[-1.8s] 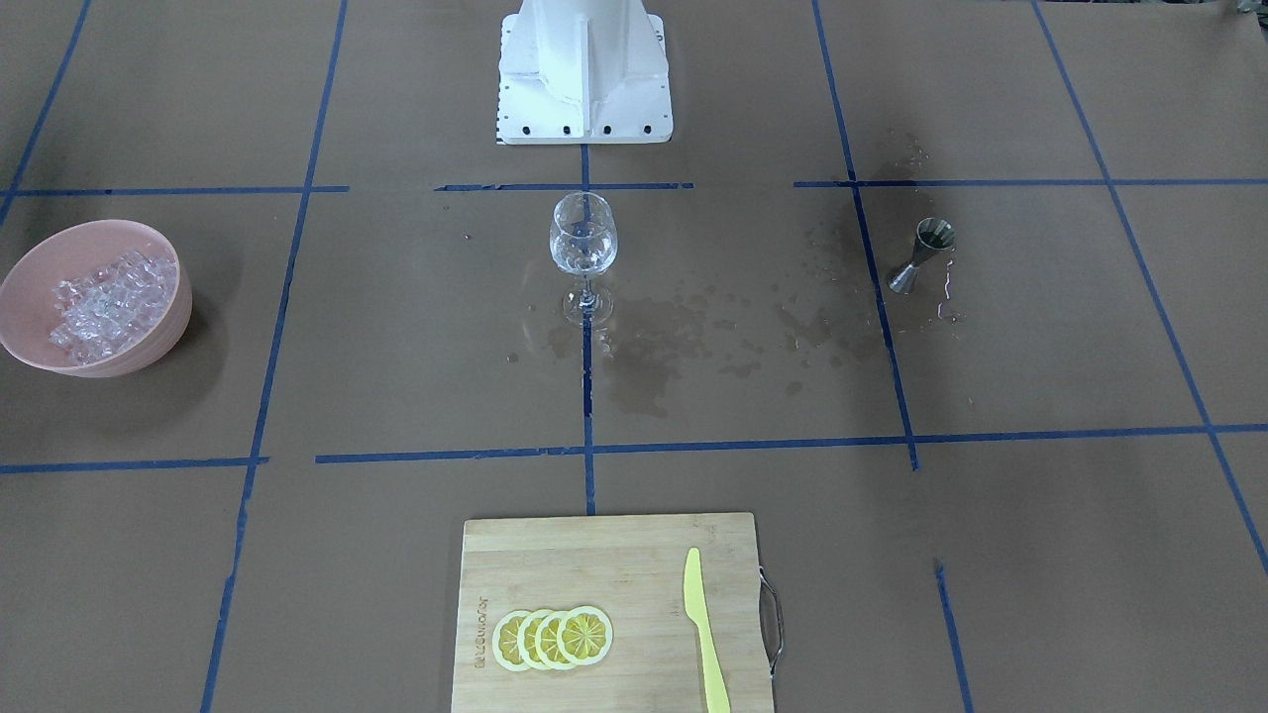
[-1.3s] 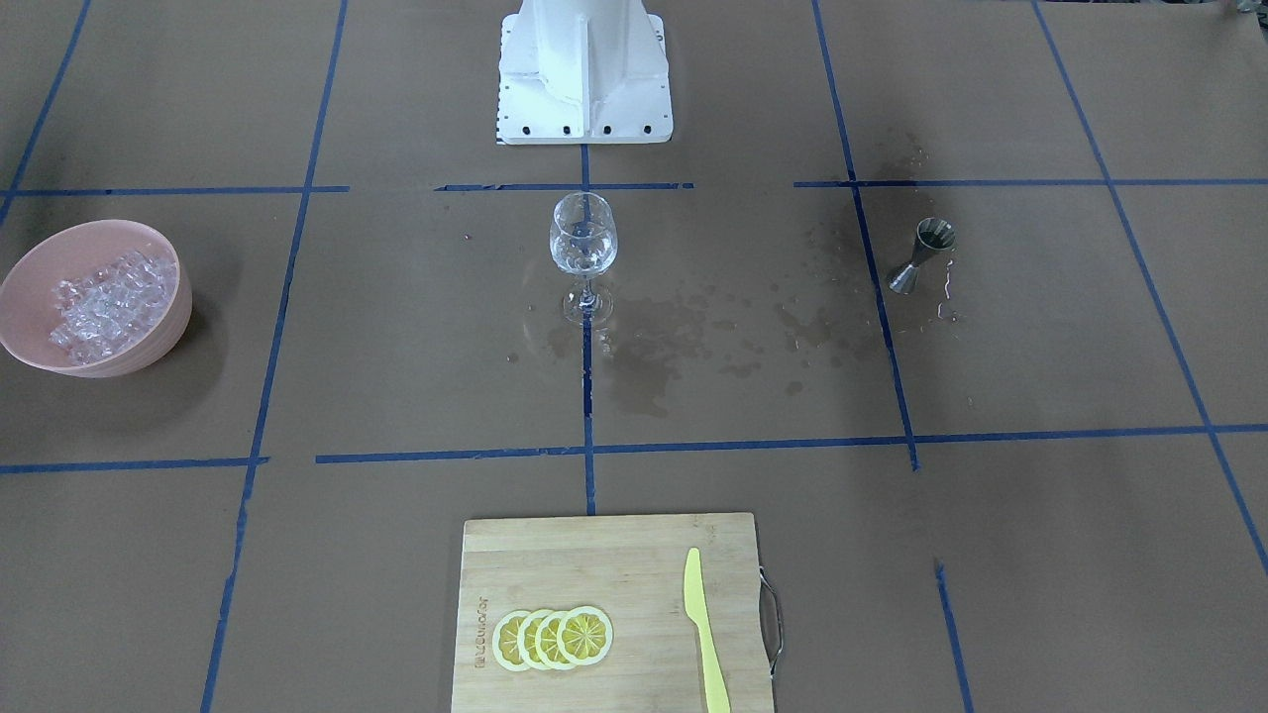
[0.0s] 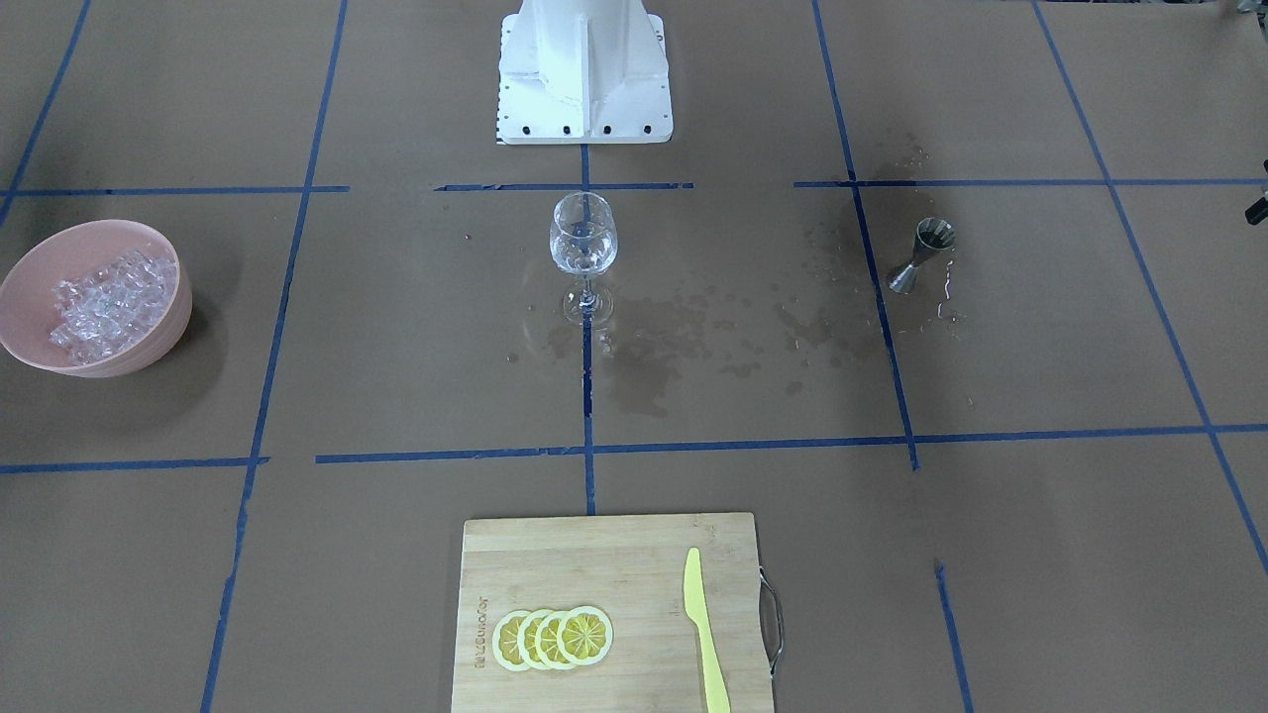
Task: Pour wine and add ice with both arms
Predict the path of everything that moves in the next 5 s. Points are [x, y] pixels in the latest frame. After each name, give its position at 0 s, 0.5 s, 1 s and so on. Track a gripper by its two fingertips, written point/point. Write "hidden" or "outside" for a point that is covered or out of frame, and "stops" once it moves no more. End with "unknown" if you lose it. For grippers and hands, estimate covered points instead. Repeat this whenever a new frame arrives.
robot's left gripper: outside/[1239, 223] [1161, 277]/[1093, 241] [1003, 244]/[935, 216] [993, 227]/[923, 213] [982, 223]/[915, 214] [966, 227]/[901, 218] [955, 245]/[890, 240] [949, 259]/[885, 256] [934, 270]/[888, 268] [926, 274]/[910, 273] [932, 270]/[917, 269]

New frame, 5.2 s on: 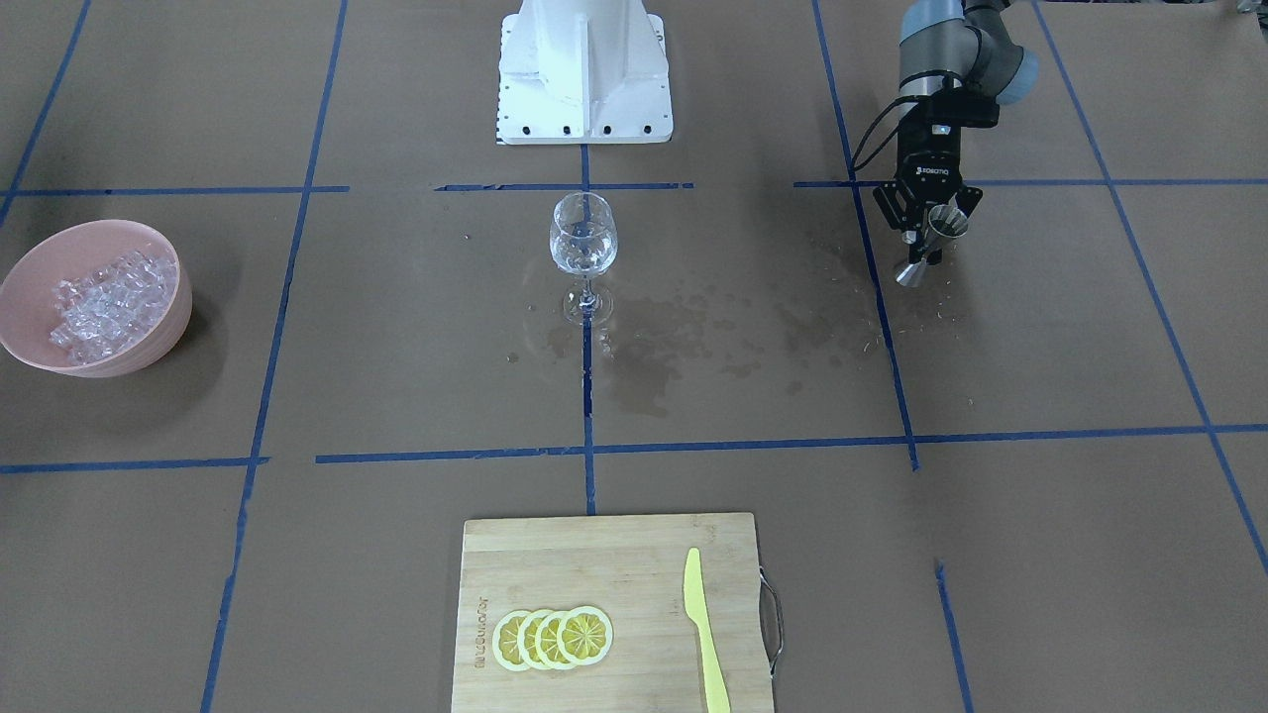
steel jigger: [931, 244] [887, 234] [843, 224] [796, 215] [740, 208] [690, 202] [663, 204] [650, 207] [643, 211] stops
robot's left gripper: [933, 264]/[918, 263] [899, 238]/[882, 235] [823, 236]/[806, 234] [798, 237]/[781, 234] [754, 233]/[736, 231] [691, 225]/[674, 224] [671, 226]/[656, 227] [656, 228]/[645, 231] stops
robot's right gripper: outside outside outside [99, 258]/[22, 274] [112, 258]/[35, 273] [98, 269]/[19, 281] stops

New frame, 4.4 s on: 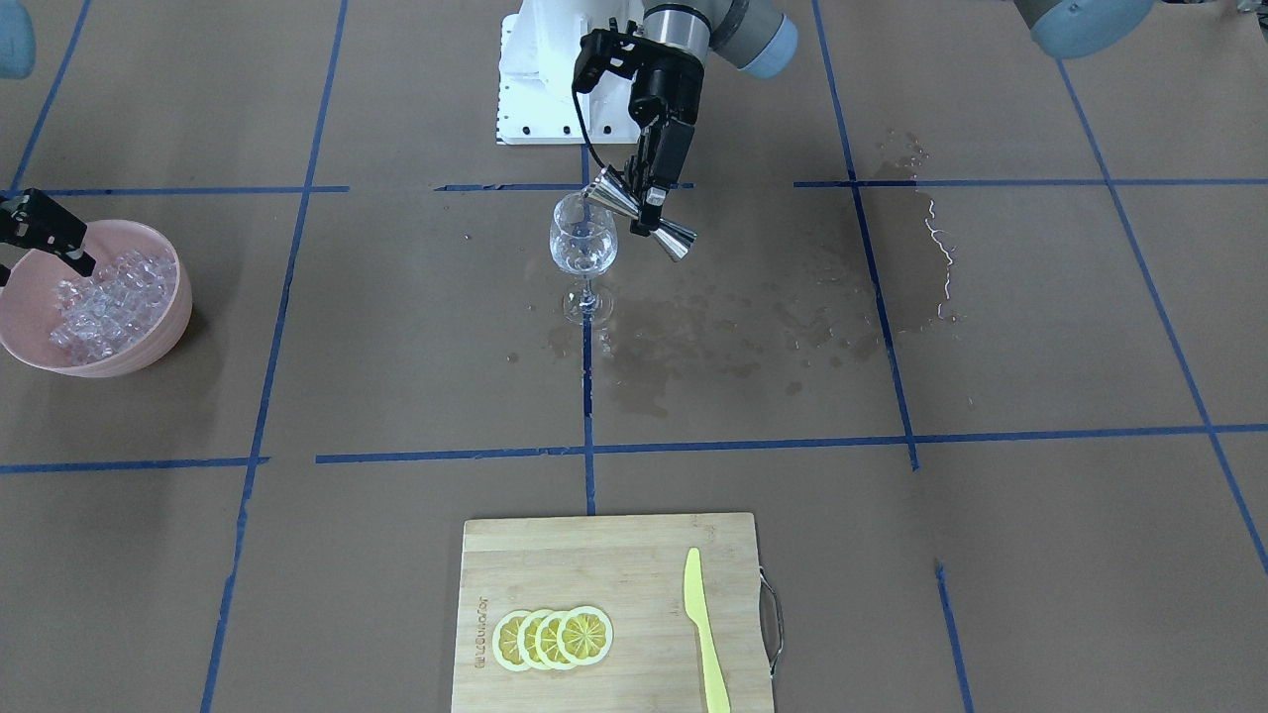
steel jigger: [640, 212] [639, 209] [639, 207] [638, 204] [736, 205] [845, 206] [953, 208] [1022, 218] [1037, 225] [1044, 231] [1029, 237]
robot's left gripper: [649, 229]/[643, 234] [650, 227]/[646, 233] [654, 222]/[654, 230] [641, 216]/[645, 224] [651, 213]/[651, 222] [783, 228]/[773, 236] [969, 223]/[952, 229] [1040, 238]/[1021, 238] [1050, 250]/[1032, 247] [1048, 255]/[1031, 252] [1029, 262]/[1013, 258]

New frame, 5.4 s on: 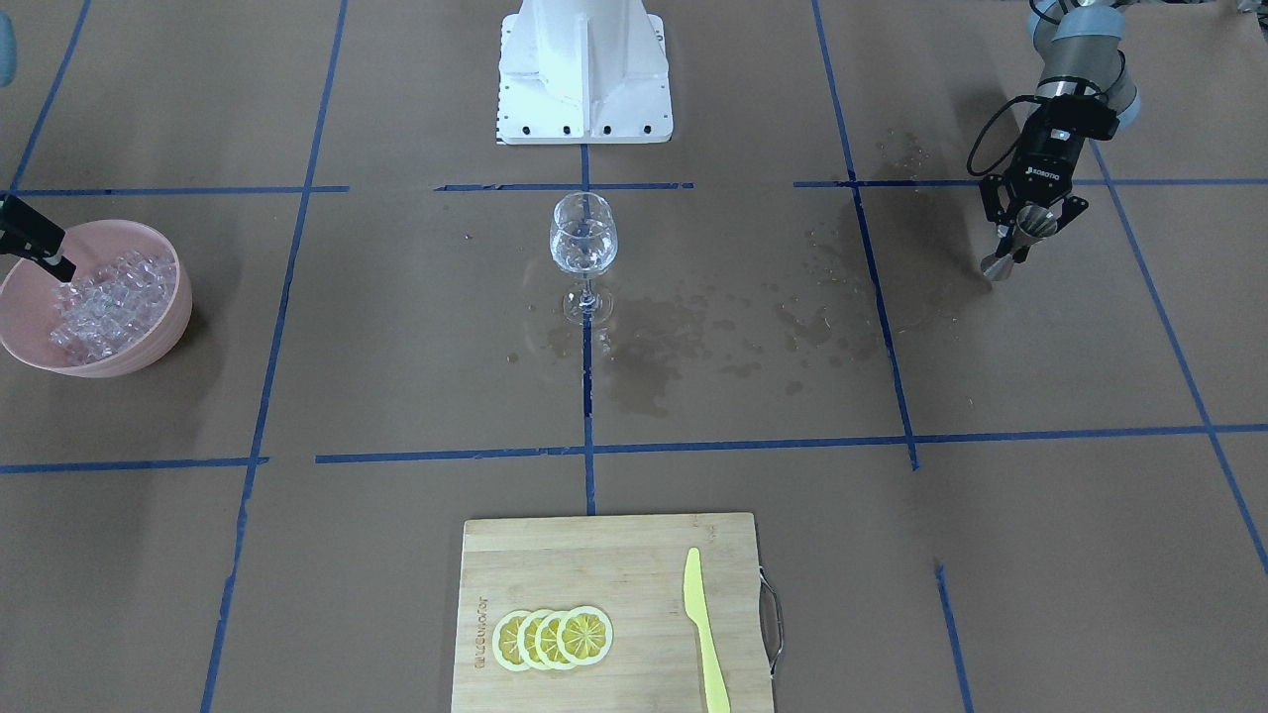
robot's left gripper: [1013, 262]/[998, 257] [1005, 261]/[991, 256] [1003, 260]/[988, 255] [999, 260]/[985, 254] [996, 259]/[981, 253] [1001, 261]/[970, 249] [1003, 247]/[946, 220] [1026, 207]/[971, 176] [1132, 201]/[1070, 175] [1196, 250]/[1129, 227] [1201, 263]/[1135, 239]
robot's right gripper: [70, 279]/outside [69, 279]/outside [68, 278]/outside [68, 278]/outside [68, 278]/outside [67, 278]/outside [66, 278]/outside [59, 277]/outside [52, 270]/outside [90, 268]/[13, 274] [121, 287]/[47, 288]

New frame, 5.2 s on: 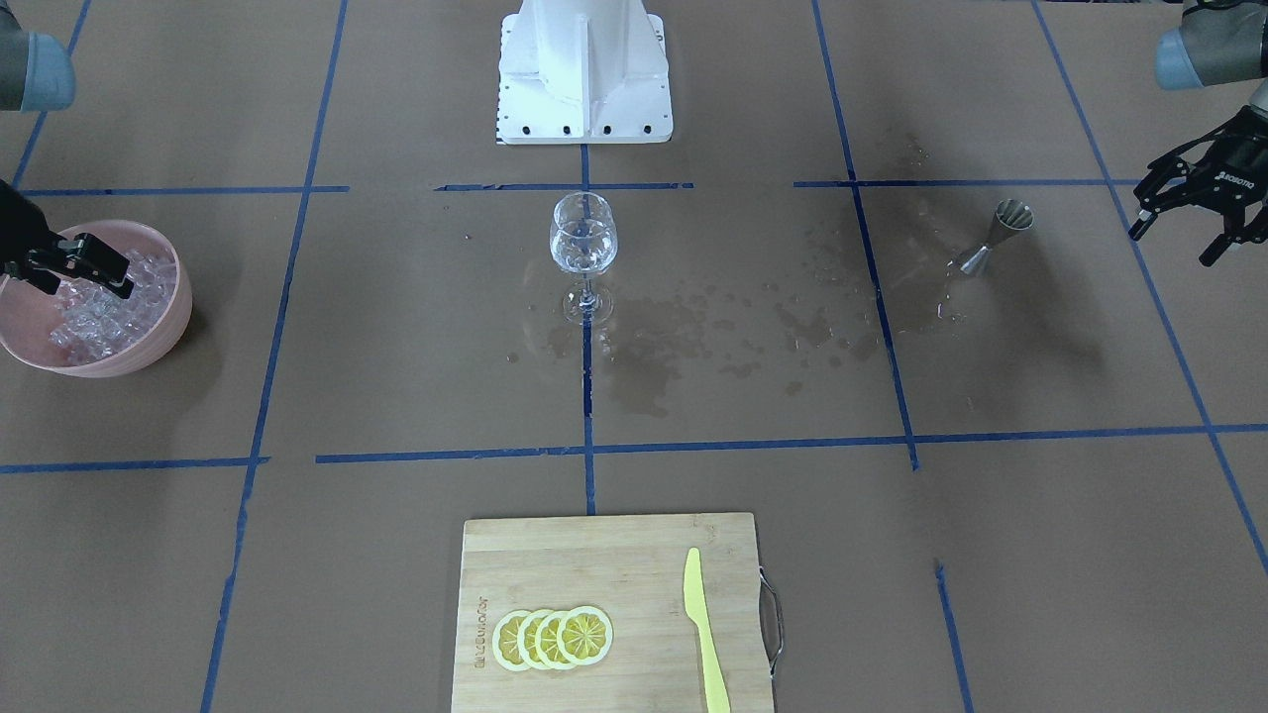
clear ice cube: [107, 301] [107, 301] [106, 297] [101, 283] [164, 278] [325, 250] [435, 239] [503, 242] [571, 245] [583, 248] [583, 250]
robot's left gripper: [1201, 263]/[1135, 239] [1201, 263]/[1135, 239] [1202, 262]/[1136, 238] [1202, 262]/[1136, 237] [1206, 254]/[1140, 230] [1224, 267]/[1159, 248] [1227, 283]/[1163, 264] [1230, 280]/[1165, 256] [1238, 279]/[1172, 255] [1260, 273]/[1190, 248] outside
robot's right gripper: [126, 295]/[54, 293] [123, 303]/[65, 299] [107, 304]/[84, 302] [111, 287]/[93, 287] [160, 274]/[140, 274] [356, 240]/[337, 238] [523, 208]/[505, 206] [582, 198]/[565, 196] [595, 199]/[573, 197] [583, 192]/[516, 185] [455, 205]/[384, 198]

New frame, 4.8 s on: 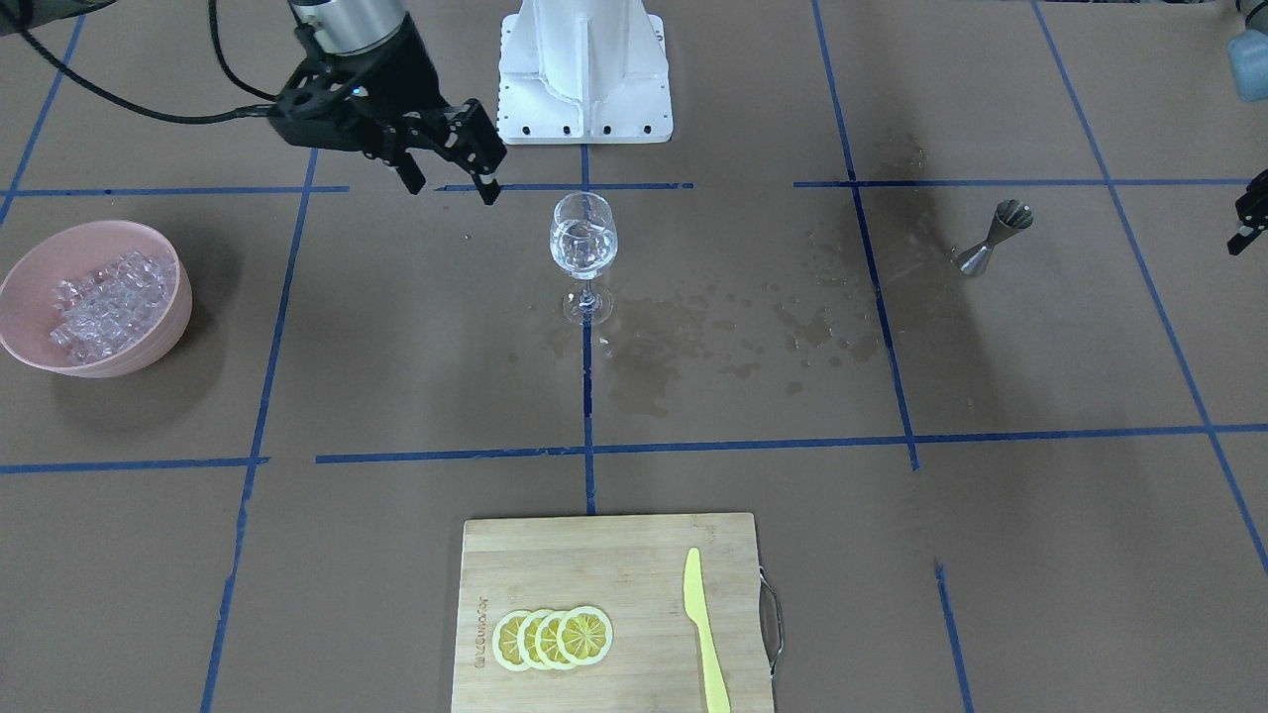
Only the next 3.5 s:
robot's left gripper: outside/[1236, 251] outside outside outside outside outside outside outside
robot's right gripper: [514, 196]/[445, 188] [365, 225]/[290, 218] [157, 258]/[66, 256] outside outside outside outside outside

